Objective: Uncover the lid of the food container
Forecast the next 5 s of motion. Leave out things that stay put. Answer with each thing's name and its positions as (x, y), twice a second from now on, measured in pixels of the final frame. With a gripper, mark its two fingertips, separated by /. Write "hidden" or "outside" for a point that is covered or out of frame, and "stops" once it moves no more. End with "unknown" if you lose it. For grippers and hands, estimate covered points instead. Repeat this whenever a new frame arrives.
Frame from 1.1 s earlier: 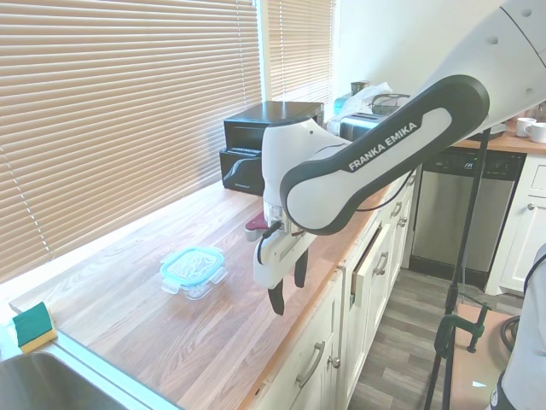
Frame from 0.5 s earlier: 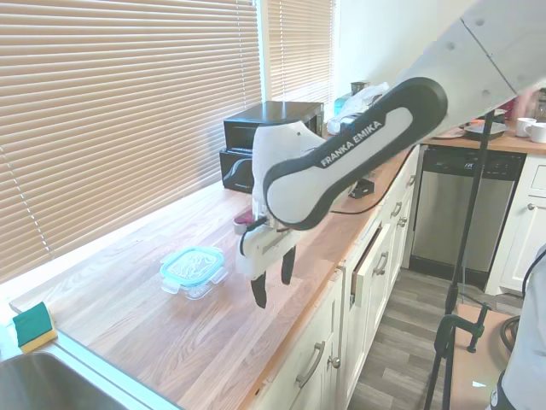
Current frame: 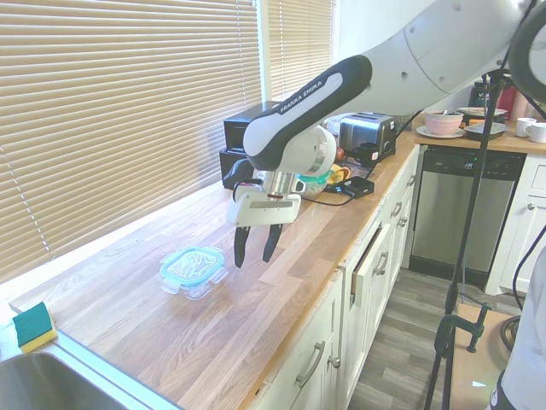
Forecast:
clear container lid with blue rim: (193, 266) (193, 266) (193, 266) (193, 266) (193, 266) (193, 266) (193, 266) (191, 266) (187, 261) (178, 261) (165, 289)
gripper: (265, 260)/(240, 265) (246, 254)/(224, 249) (231, 257)/(211, 248) (218, 257)/(199, 247) (214, 257)/(196, 245) (216, 261)/(199, 247) (213, 260)/(202, 252) (211, 257)/(205, 252) (202, 240)/(202, 240) (184, 234)/(184, 234) (165, 260)/(165, 260)

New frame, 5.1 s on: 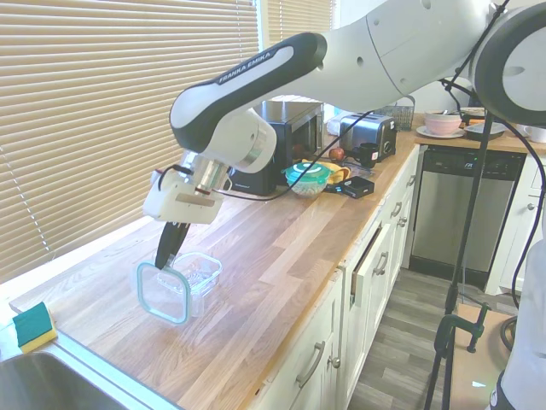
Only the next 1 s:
clear container lid with blue rim: (163, 293) (167, 316) (185, 338)
gripper: (163, 267)/(163, 267) (153, 308)/(153, 308) (170, 353)/(170, 353)

